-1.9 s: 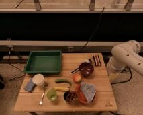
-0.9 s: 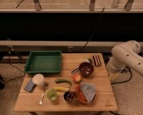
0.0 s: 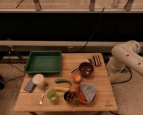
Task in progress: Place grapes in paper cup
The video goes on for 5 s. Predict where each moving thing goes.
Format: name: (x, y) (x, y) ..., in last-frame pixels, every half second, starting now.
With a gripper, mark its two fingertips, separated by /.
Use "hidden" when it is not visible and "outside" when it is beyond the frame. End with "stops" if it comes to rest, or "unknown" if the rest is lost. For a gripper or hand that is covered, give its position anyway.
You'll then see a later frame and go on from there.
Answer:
robot's right gripper: (109, 82)/(105, 69) (109, 82)/(105, 69) (108, 83)/(105, 69) (100, 89)/(95, 75) (83, 98)/(77, 84) (76, 107)/(68, 93) (75, 106)/(67, 93) (74, 104)/(67, 90) (72, 98)/(69, 93) (72, 96)/(71, 94) (71, 96)/(70, 93)

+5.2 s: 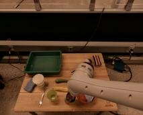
bunch of dark red grapes: (72, 96) (67, 95) (61, 93) (54, 90) (53, 90) (54, 87) (50, 82) (45, 81) (40, 80) (38, 78) (35, 76)
robot's right gripper: (70, 95)/(69, 93) (65, 95)/(64, 92) (60, 93)/(58, 91) (51, 92)/(49, 90) (50, 92)/(48, 90) (51, 88)/(49, 86) (48, 83)/(46, 81) (42, 82)/(40, 80) (38, 81)/(36, 80) (34, 79)/(31, 78) (33, 79)/(26, 76)

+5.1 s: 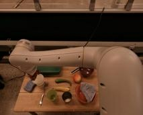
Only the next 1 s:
bunch of dark red grapes: (34, 76) (37, 77) (39, 79)
robot's right gripper: (34, 79)/(25, 75) (41, 79)/(25, 70) (42, 80)/(27, 71)

